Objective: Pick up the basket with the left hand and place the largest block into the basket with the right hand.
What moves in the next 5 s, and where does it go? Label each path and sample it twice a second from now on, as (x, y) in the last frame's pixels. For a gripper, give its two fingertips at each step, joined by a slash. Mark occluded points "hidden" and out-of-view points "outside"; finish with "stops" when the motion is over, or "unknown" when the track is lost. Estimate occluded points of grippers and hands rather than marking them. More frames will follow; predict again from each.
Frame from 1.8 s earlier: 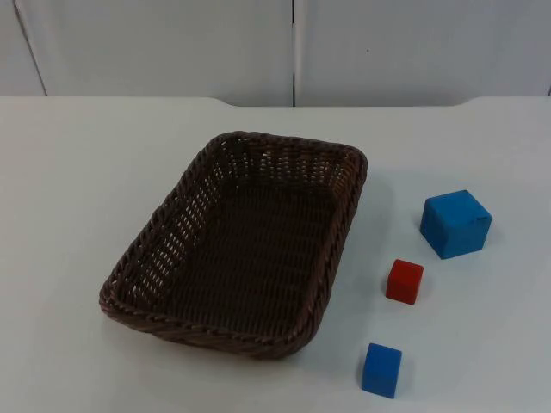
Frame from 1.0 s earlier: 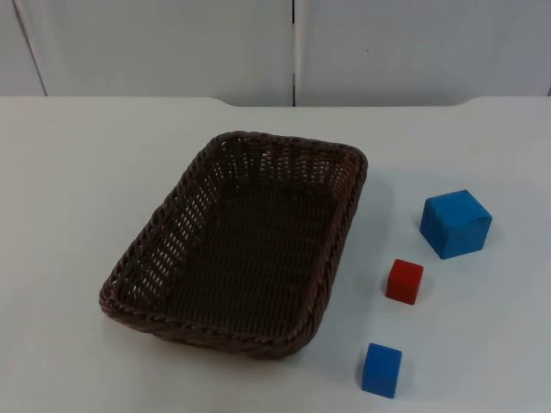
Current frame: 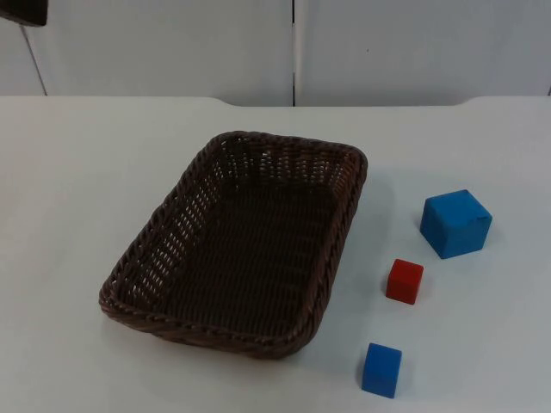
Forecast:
dark brown wicker basket: (238, 244) (238, 244) (238, 244) (238, 244) (238, 244) (237, 245) (236, 232) (231, 167) (177, 145) (136, 187) (132, 222)
left gripper: (42, 23)/(0, 34) (102, 46)/(22, 56) (156, 106)/(71, 113) (193, 162)/(115, 163) (218, 216)/(146, 208) (210, 242)/(155, 235) (193, 230)/(168, 225) (184, 169)/(158, 164) (122, 159)/(91, 158) (67, 203)/(32, 206) (55, 235)/(20, 239)

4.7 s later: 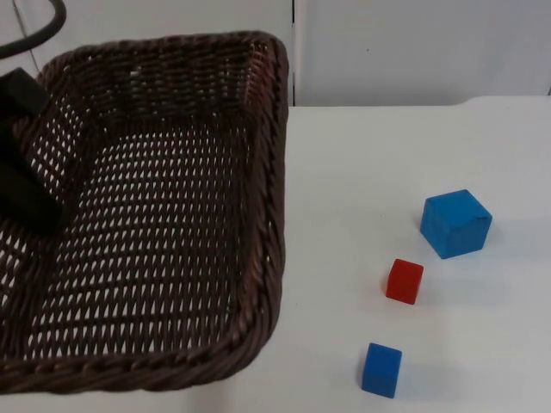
right gripper: outside outside outside outside outside outside (485, 124)/(547, 122) (455, 162)/(524, 154) (424, 199)/(502, 186) (403, 228)/(484, 210) (419, 221)/(486, 204)

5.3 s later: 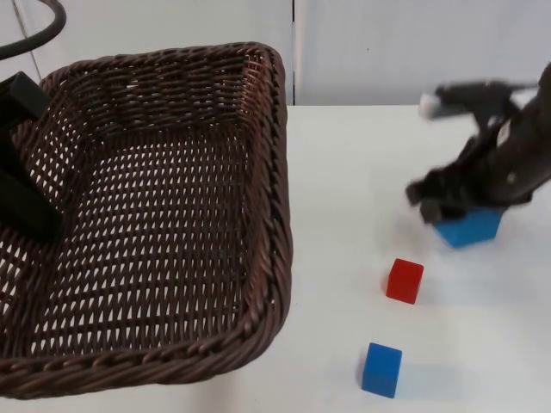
dark brown wicker basket: (133, 220) (133, 220) (133, 220) (132, 219) (132, 216) (132, 218) (133, 220) (133, 220) (131, 226) (130, 229) (128, 230)
large blue cube: (466, 213) (538, 34) (549, 0) (549, 0) hidden hidden (205, 28) (203, 78) (194, 126) (190, 135) (187, 139)
right gripper: (428, 218)/(487, 201) (489, 57)/(549, 40) outside outside outside outside (148, 40)/(232, 14) (153, 90)/(229, 66) (141, 107)/(237, 76) (192, 75)/(278, 44) (242, 70)/(325, 46)

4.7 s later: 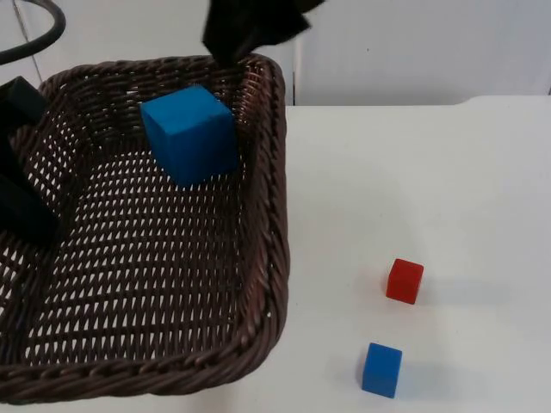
dark brown wicker basket: (129, 230) (126, 231) (124, 232) (127, 248) (128, 269) (129, 274) stops
large blue cube: (189, 135) (185, 141) (180, 147) (170, 180) (164, 205) (162, 210) stops
left gripper: (53, 240)/(17, 244) (54, 242)/(20, 246) (56, 244)/(23, 248) (66, 262)/(37, 264) (71, 286)/(45, 288) (75, 290)/(40, 294) (104, 262)/(22, 286) (94, 197)/(14, 225) (78, 137)/(0, 163) outside outside
right gripper: (220, 59)/(297, 28) (257, 78)/(343, 59) (295, 98)/(389, 90) (297, 91)/(391, 88) (295, 88)/(389, 86) (295, 87)/(389, 85) (294, 86)/(387, 84) (282, 68)/(377, 67) (288, 42)/(387, 40) outside outside

